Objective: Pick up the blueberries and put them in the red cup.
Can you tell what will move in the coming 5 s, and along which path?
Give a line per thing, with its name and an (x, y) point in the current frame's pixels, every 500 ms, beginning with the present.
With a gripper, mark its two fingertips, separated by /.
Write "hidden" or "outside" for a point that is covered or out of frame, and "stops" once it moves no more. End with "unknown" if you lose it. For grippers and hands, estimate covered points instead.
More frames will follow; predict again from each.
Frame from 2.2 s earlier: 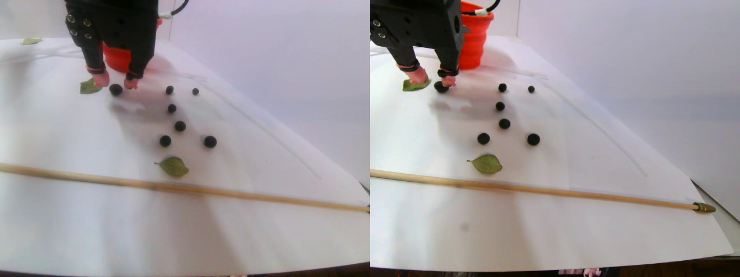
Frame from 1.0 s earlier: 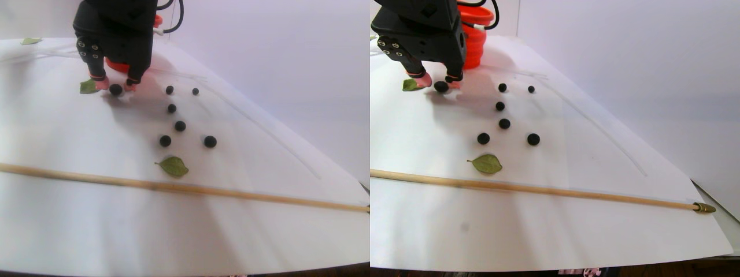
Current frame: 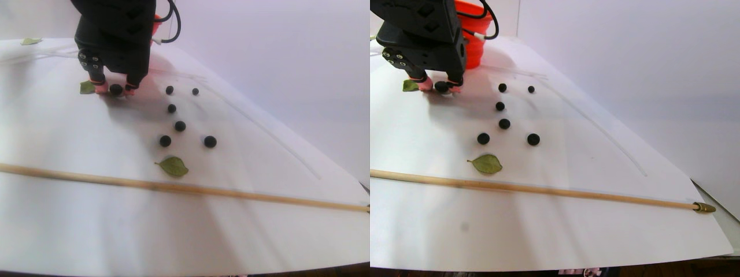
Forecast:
large blueberry: (116, 89) (116, 89) (116, 89) (116, 89) (116, 89) (116, 89) (116, 89) (116, 92) (114, 93) (110, 87) (104, 77)
black gripper with pink tips: (102, 91)/(129, 93) (102, 91)/(129, 93) (102, 91)/(129, 93) (102, 90)/(129, 91) (102, 89)/(129, 90) (103, 89)/(131, 90) (104, 90)/(128, 91) (104, 94)/(128, 95) (102, 94)/(127, 96) (98, 88)/(124, 91) (91, 77)/(118, 81)

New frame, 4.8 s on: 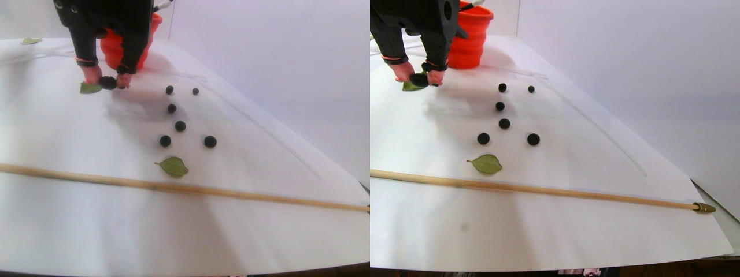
large blueberry: (108, 82) (99, 68) (97, 51) (97, 32) (97, 13) (102, 6) (105, 1) hidden hidden hidden hidden
black gripper with pink tips: (95, 83)/(121, 87) (84, 69)/(114, 73) (83, 50)/(112, 55) (84, 30)/(111, 36) (84, 10)/(111, 17) (90, 5)/(114, 10) (94, 0)/(117, 4) (100, 0)/(125, 1) outside (145, 0)/(170, 2) (156, 12)/(182, 14)

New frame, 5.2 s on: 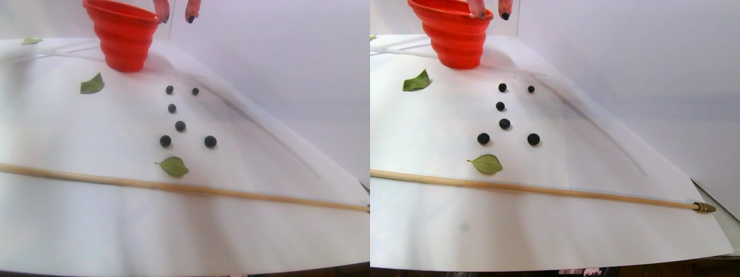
black gripper with pink tips: (163, 21)/(190, 22) (173, 35)/(199, 35) (175, 50)/(199, 51) (171, 65)/(194, 67) (166, 81)/(188, 84) (165, 84)/(186, 87) (163, 88)/(183, 90) stops

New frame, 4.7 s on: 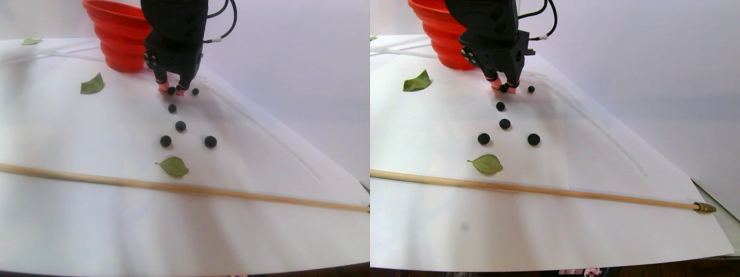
small blueberry: (171, 90) (172, 90) (172, 90) (172, 85) (171, 74) (167, 60) (164, 47) (161, 33) (151, 15) (142, 5) (134, 7)
black gripper with pink tips: (164, 92)/(180, 95) (165, 92)/(180, 94) (165, 91)/(180, 93) (164, 86)/(180, 89) (162, 75)/(180, 77) (159, 62)/(176, 64) (155, 49)/(173, 51) (151, 35)/(169, 37) (141, 16)/(160, 19) (131, 6)/(152, 9) (125, 1)/(147, 3)

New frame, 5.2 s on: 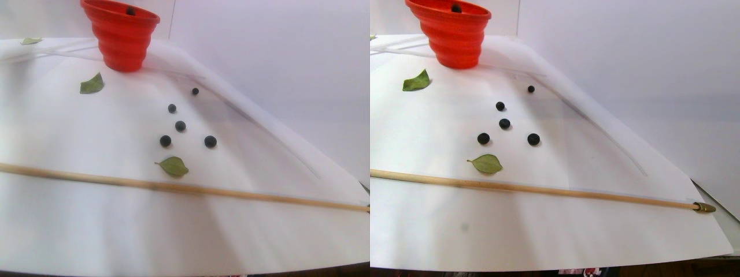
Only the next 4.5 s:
black gripper with pink tips: (124, 0)/(146, 0) (136, 0)/(160, 1) (163, 10)/(186, 11) (183, 29)/(206, 30) (192, 49)/(214, 50) (194, 66)/(213, 68) (194, 76)/(211, 80) (192, 83)/(208, 85) (190, 89)/(205, 91) (190, 91)/(205, 94)

